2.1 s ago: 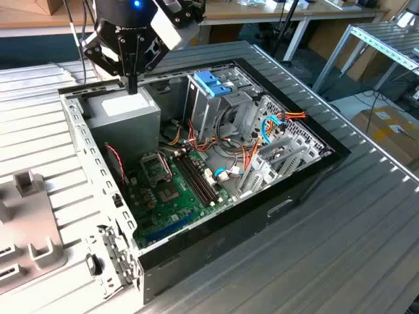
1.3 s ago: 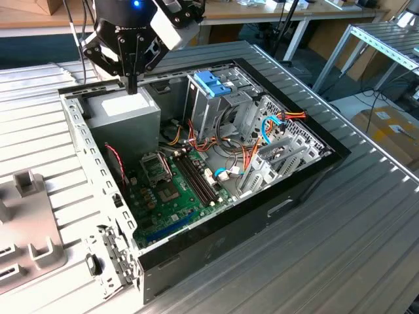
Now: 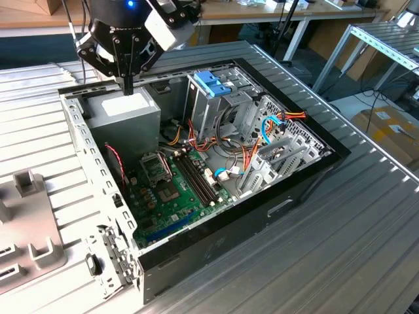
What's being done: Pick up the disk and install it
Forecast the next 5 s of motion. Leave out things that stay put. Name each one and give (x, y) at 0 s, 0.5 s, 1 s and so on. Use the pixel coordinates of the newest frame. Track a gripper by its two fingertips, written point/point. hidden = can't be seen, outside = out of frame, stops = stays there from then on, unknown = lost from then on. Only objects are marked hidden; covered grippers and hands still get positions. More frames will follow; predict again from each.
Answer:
gripper: (129, 95)/(129, 95) (125, 95)/(124, 96) (121, 96)/(121, 96) (119, 97)/(119, 97) (117, 97)/(116, 97) (114, 98)/(113, 98) (112, 98)/(111, 98) (111, 98)/(111, 99) (109, 99)/(109, 99) (107, 99)/(106, 99) (104, 100)/(104, 100)

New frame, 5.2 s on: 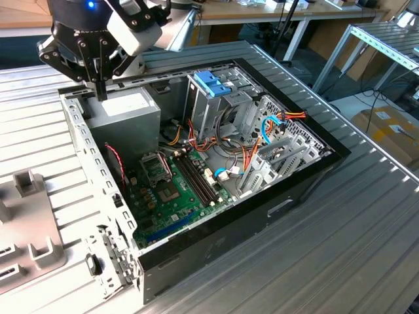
gripper: (103, 100)/(103, 100) (101, 101)/(101, 101) (98, 101)/(98, 101) (96, 102)/(96, 102) (96, 102)/(96, 102) (95, 102)/(94, 102) (93, 102)/(93, 102) (92, 103)/(91, 103) stops

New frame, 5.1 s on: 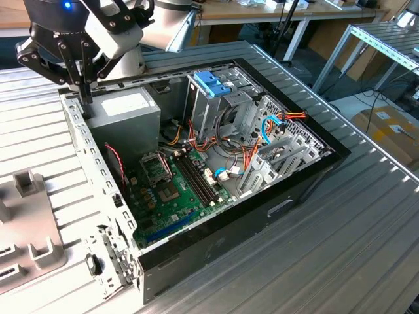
gripper: (89, 103)/(89, 103) (88, 103)/(88, 103) (88, 103)/(87, 104) (87, 104)/(87, 104) (84, 104)/(83, 104) (76, 106)/(76, 106) (67, 108)/(67, 108) (59, 110)/(59, 110) (50, 112)/(50, 112) (42, 113)/(42, 113) (32, 116)/(32, 116)

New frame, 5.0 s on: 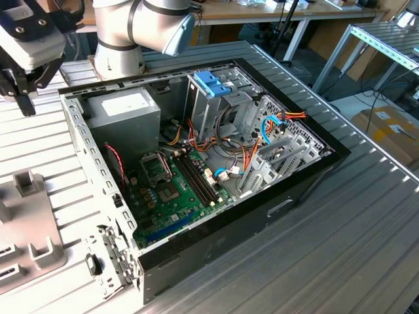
gripper: (32, 116)/(32, 116) (25, 117)/(24, 117) (19, 118)/(19, 118) (15, 119)/(14, 119) (10, 120)/(10, 120) (10, 120)/(9, 120) (10, 120)/(9, 121) (7, 121)/(7, 121) (6, 121)/(6, 121) stops

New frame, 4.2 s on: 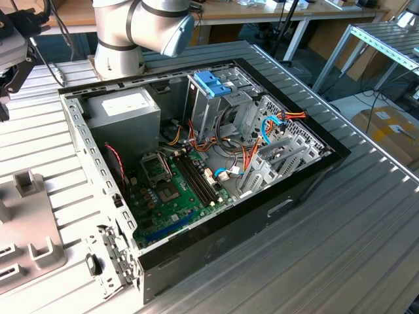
gripper: (6, 121)/(6, 121) (4, 122)/(4, 122) (3, 122)/(3, 122) (3, 122)/(3, 122) (3, 122)/(3, 122) outside outside outside outside outside outside

